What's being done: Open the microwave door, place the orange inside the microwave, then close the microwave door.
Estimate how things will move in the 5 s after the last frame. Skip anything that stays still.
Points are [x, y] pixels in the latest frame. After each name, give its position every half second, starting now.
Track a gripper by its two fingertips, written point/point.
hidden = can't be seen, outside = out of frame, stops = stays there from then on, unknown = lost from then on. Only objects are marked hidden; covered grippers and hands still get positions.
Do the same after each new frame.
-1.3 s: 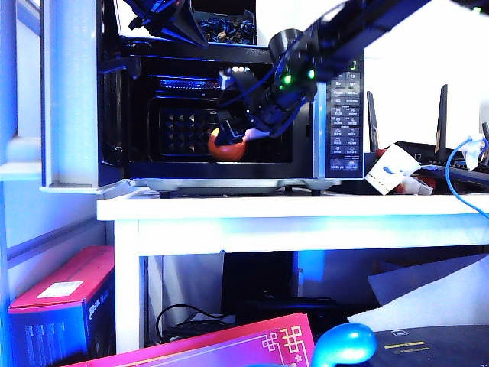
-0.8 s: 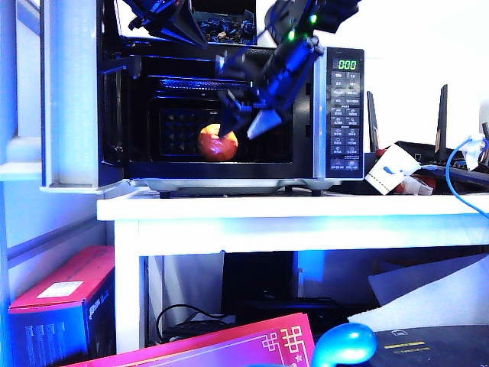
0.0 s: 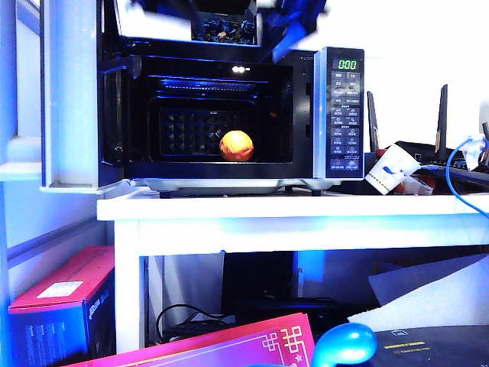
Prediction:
black microwave door: [79, 93] [79, 93] [79, 93] [100, 93] [145, 93] [169, 94] [184, 94] [203, 95] [219, 99] [220, 105] [219, 107]
left gripper: [193, 21]/[198, 18] outside outside outside outside outside outside [171, 25]/[176, 22] [214, 39]/[218, 36] [230, 53]/[234, 49] [246, 51]/[250, 48]

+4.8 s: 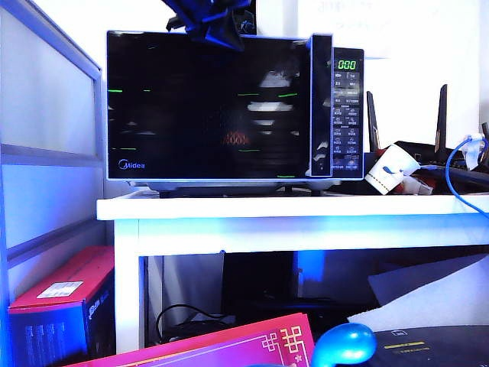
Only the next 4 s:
left gripper: [240, 51]/[244, 48] [249, 48]/[253, 45] [232, 40]/[238, 37] outside outside outside outside outside outside

